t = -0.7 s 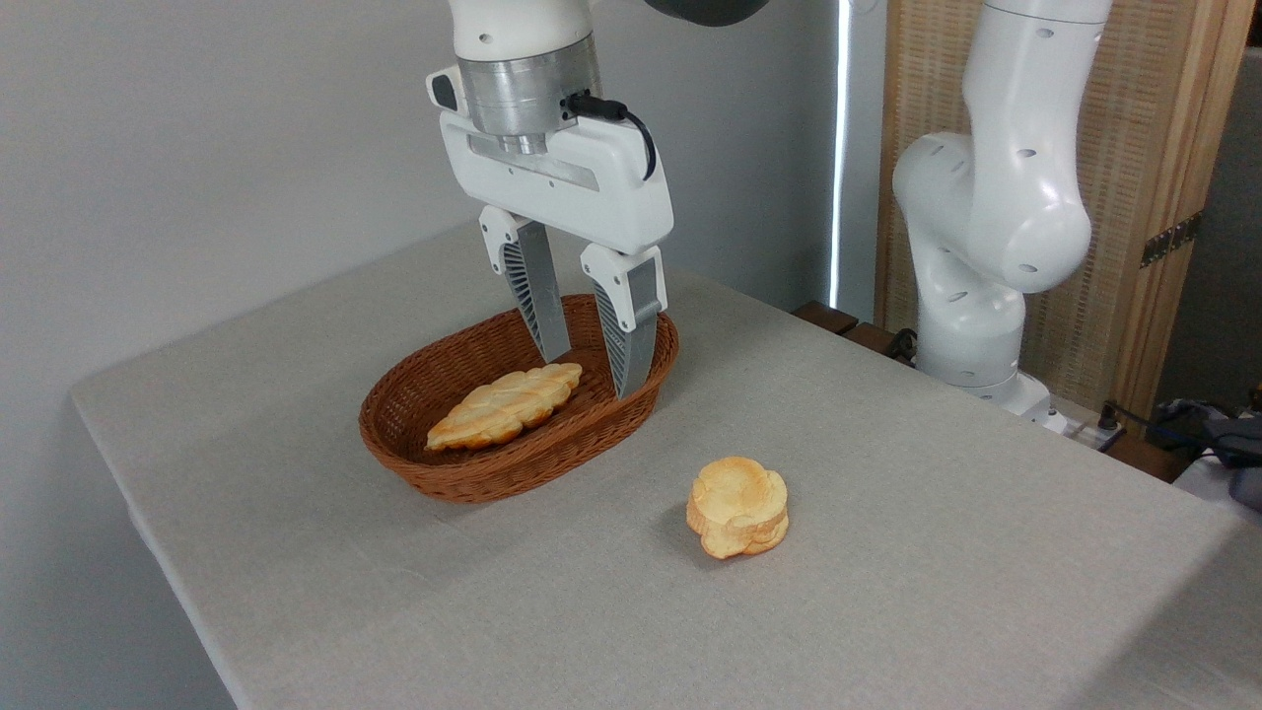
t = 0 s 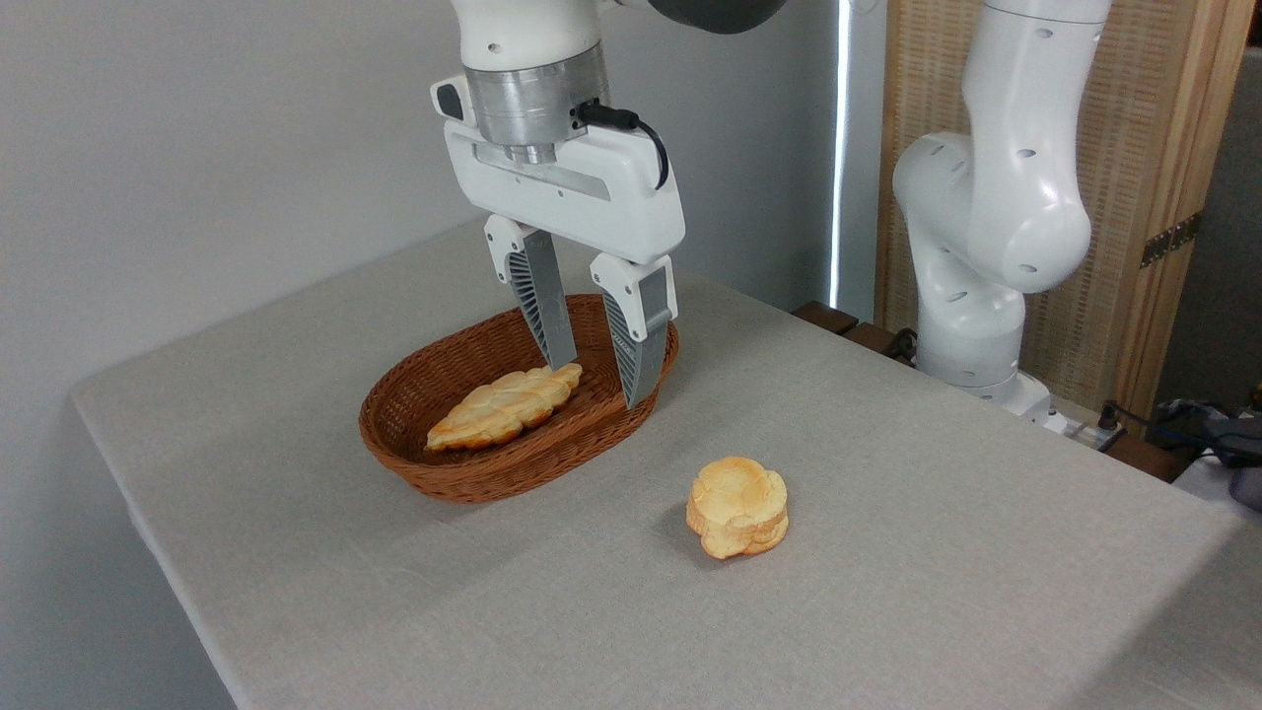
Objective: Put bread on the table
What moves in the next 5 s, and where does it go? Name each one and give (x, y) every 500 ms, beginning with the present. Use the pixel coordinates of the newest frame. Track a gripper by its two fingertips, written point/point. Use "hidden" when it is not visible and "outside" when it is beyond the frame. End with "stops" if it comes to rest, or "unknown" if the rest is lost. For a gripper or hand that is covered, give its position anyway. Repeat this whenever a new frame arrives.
golden croissant-shaped bread: (505, 406) (505, 406) (505, 406) (505, 406) (506, 407) (513, 409) (514, 412) (510, 410) (512, 404) (537, 393) (591, 472)
robot gripper: (562, 367)/(639, 406) (536, 364)/(611, 400) (511, 362)/(582, 393) (485, 359)/(554, 387) (461, 377)/(523, 406) (476, 404)/(533, 431) (480, 408)/(533, 435) (483, 407)/(526, 433) (492, 403)/(520, 421) (509, 371)/(543, 392) (532, 363)/(589, 391)

